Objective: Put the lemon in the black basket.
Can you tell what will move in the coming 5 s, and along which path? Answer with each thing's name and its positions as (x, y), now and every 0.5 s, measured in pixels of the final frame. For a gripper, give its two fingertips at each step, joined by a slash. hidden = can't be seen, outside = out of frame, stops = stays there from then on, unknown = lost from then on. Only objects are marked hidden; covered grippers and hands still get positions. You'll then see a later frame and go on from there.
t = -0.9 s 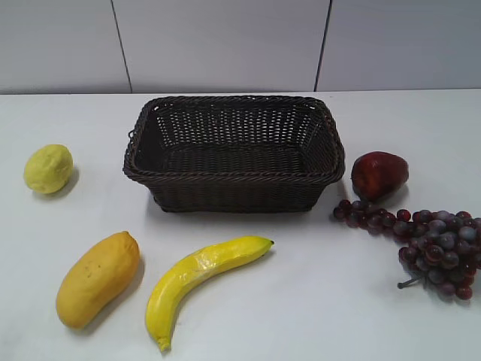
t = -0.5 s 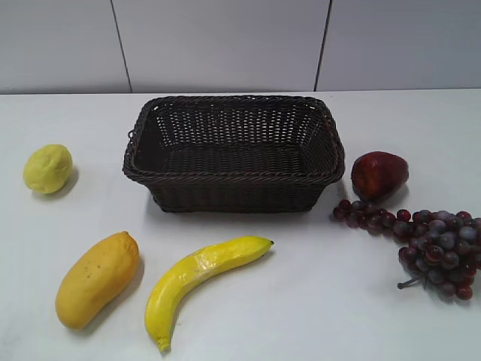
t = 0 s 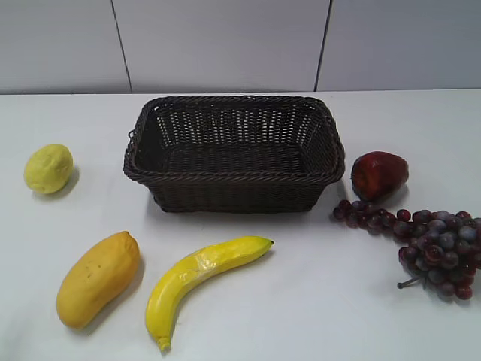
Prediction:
yellow lemon: (48, 168) (48, 168) (48, 168) (46, 164) (52, 104) (143, 56) (244, 97) (254, 145) (256, 158) stops
black robot gripper: outside outside outside (56, 167)/(14, 161) (63, 116)/(33, 107) (150, 74)/(128, 60) (244, 111)/(228, 98) (258, 144)/(244, 135) (170, 89)/(135, 75) outside outside

